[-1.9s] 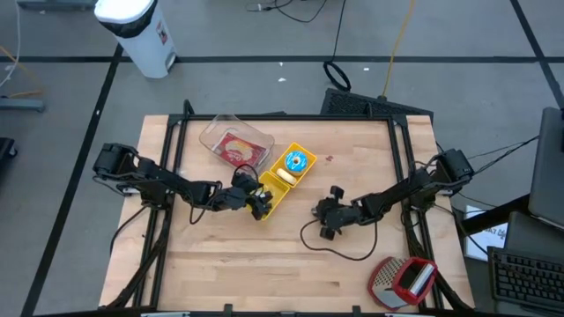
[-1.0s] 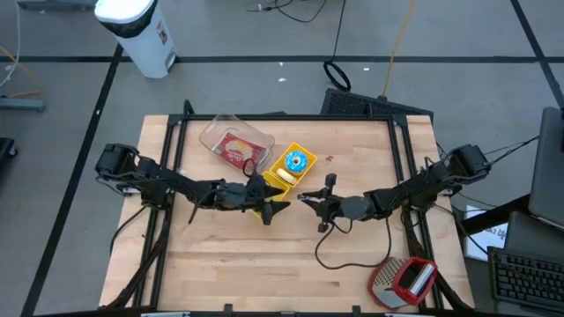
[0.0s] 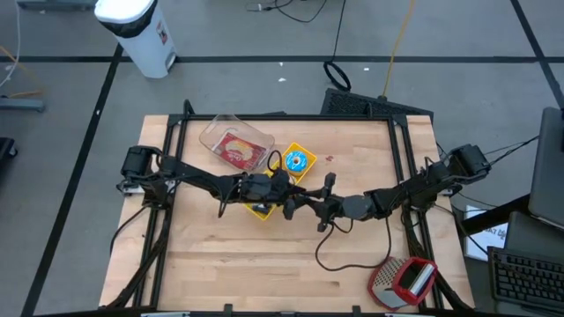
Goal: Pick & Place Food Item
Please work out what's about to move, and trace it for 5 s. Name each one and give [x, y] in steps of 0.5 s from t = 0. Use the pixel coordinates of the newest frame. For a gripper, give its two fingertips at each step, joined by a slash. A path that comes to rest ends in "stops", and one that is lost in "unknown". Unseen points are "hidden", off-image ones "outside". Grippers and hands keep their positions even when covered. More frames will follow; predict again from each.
small black and white piece: [299, 195] [304, 193] [285, 197] [266, 202] stops
robot's left gripper: [306, 190]/[311, 200] [306, 190]/[307, 193] [289, 190]/[290, 192] [269, 191]/[271, 193] [268, 192]/[271, 198] [259, 185]/[263, 200] [231, 181]/[231, 197] stops
robot's right gripper: [300, 197]/[301, 194] [300, 198]/[302, 192] [317, 194]/[320, 185] [327, 187]/[330, 179] [327, 185]/[330, 176] [329, 184]/[332, 176] [344, 182]/[346, 174] [359, 180]/[360, 172] [357, 191]/[357, 183] stops

